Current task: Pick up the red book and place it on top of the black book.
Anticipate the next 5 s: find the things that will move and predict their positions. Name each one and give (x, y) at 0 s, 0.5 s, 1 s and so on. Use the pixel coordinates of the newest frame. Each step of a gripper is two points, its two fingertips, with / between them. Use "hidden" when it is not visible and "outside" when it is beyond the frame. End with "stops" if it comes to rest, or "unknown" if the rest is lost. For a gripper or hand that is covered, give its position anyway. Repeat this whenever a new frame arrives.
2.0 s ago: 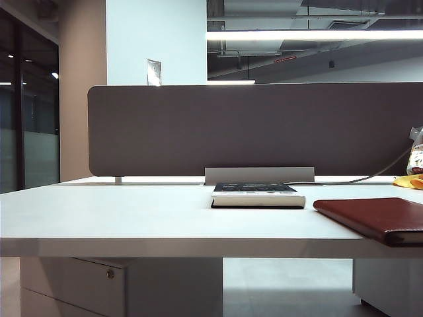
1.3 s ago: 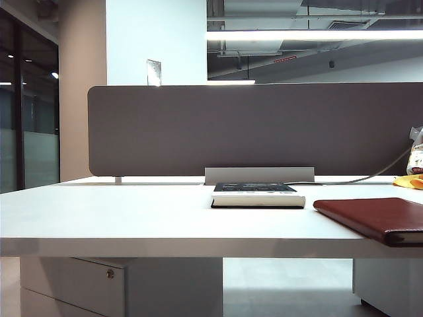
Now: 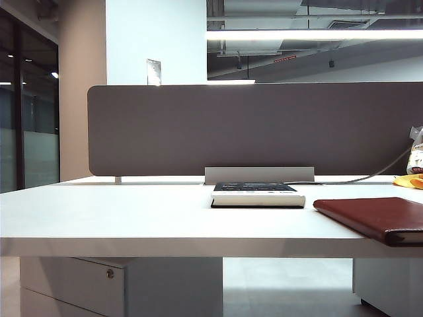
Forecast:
robot's left gripper: outside outside outside (17, 4)/(17, 4) outside (24, 1)/(24, 1) (23, 3)/(23, 3) (22, 5)/(22, 5) (22, 5)/(22, 5) (23, 9)/(23, 9) (24, 13)/(24, 13)

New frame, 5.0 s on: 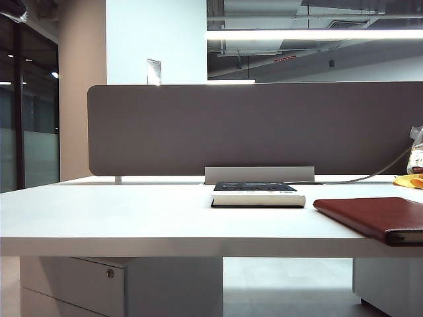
red book: (390, 216) (390, 216) (390, 215) (387, 214) (381, 208) (375, 202) (365, 180) (339, 151) (332, 130) (310, 126) (296, 139)
robot's left gripper: (24, 13)/(24, 13) (24, 13)/(24, 13) (24, 14)/(24, 14) (24, 14)/(24, 14) (24, 14)/(24, 14) (24, 14)/(24, 14) (24, 15)/(24, 15) (51, 34)/(51, 34) outside outside outside
robot's right gripper: outside outside outside outside outside outside (417, 170)/(421, 179) (383, 138)/(385, 148) (370, 119)/(372, 128) (345, 117)/(347, 126) (330, 129)/(332, 136)

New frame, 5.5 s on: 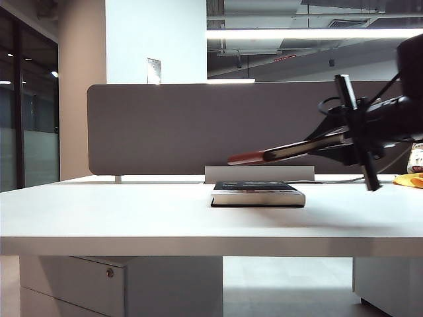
red book: (283, 151) (277, 160) (274, 170) (268, 170) (263, 172) (261, 170) (260, 171) (259, 174) stops
robot's left gripper: outside outside outside outside outside outside outside outside outside (98, 10)/(98, 10) (128, 37)/(128, 37)
robot's right gripper: (306, 142)/(308, 149) (295, 149)/(297, 156) (292, 161)/(294, 167) (287, 162)/(289, 168) (281, 164)/(283, 170) (278, 161)/(280, 167) (275, 162)/(278, 172) (271, 159)/(276, 176) (267, 158)/(273, 176) stops

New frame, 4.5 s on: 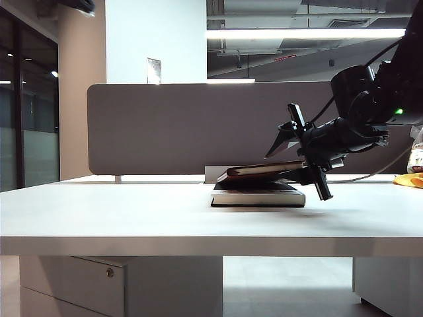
robot's left gripper: (94, 8)/(94, 8) (127, 36)/(127, 36) (172, 57)/(172, 57) (202, 87)/(202, 87) (218, 120)/(218, 120) (236, 155)/(236, 155) (245, 161)/(245, 161) (241, 173)/(241, 173) (238, 173)/(238, 173) (236, 179)/(236, 179) (233, 120)/(233, 120)
robot's right gripper: (266, 158)/(272, 176) (266, 158)/(272, 176) (266, 158)/(271, 176) (264, 157)/(270, 175) (265, 161)/(268, 169) (265, 161)/(267, 169) (262, 161)/(265, 169) (262, 160)/(265, 169) (257, 155)/(260, 169) (280, 155)/(281, 156) (290, 155)/(290, 155)

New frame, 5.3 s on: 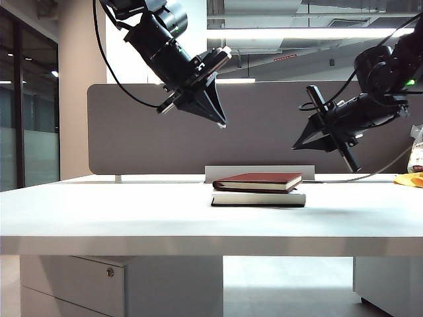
red book: (258, 182) (258, 182) (258, 182) (258, 182) (258, 182) (257, 182) (254, 182) (246, 181) (243, 182) stops
robot's left gripper: (226, 123)/(226, 123) (224, 125)/(224, 125) (223, 107)/(223, 107) (219, 90)/(219, 90) (217, 78)/(217, 78) (216, 71)/(216, 71) (216, 71)/(216, 71) (215, 69)/(215, 69) (214, 68)/(214, 68) (211, 69)/(211, 69) (190, 76)/(190, 76)
robot's right gripper: (295, 148)/(295, 148) (308, 165)/(308, 165) (304, 169)/(304, 169) (303, 171)/(303, 171) (302, 172)/(302, 173) (303, 180)/(303, 180) (298, 179)/(298, 179) (283, 175)/(283, 175) (286, 184)/(286, 184) (281, 162)/(281, 162) (290, 159)/(290, 159)

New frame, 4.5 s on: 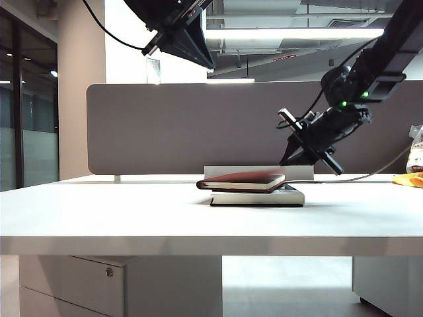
robot's left gripper: (212, 68)/(212, 68) (192, 76)/(192, 76) (168, 65)/(168, 65) (153, 35)/(153, 35) outside outside outside outside outside outside outside
robot's right gripper: (280, 164)/(280, 164) (290, 160)/(290, 161) (308, 128)/(308, 128) (327, 88)/(328, 88) (343, 57)/(343, 57) (374, 11)/(374, 11) outside outside outside outside outside

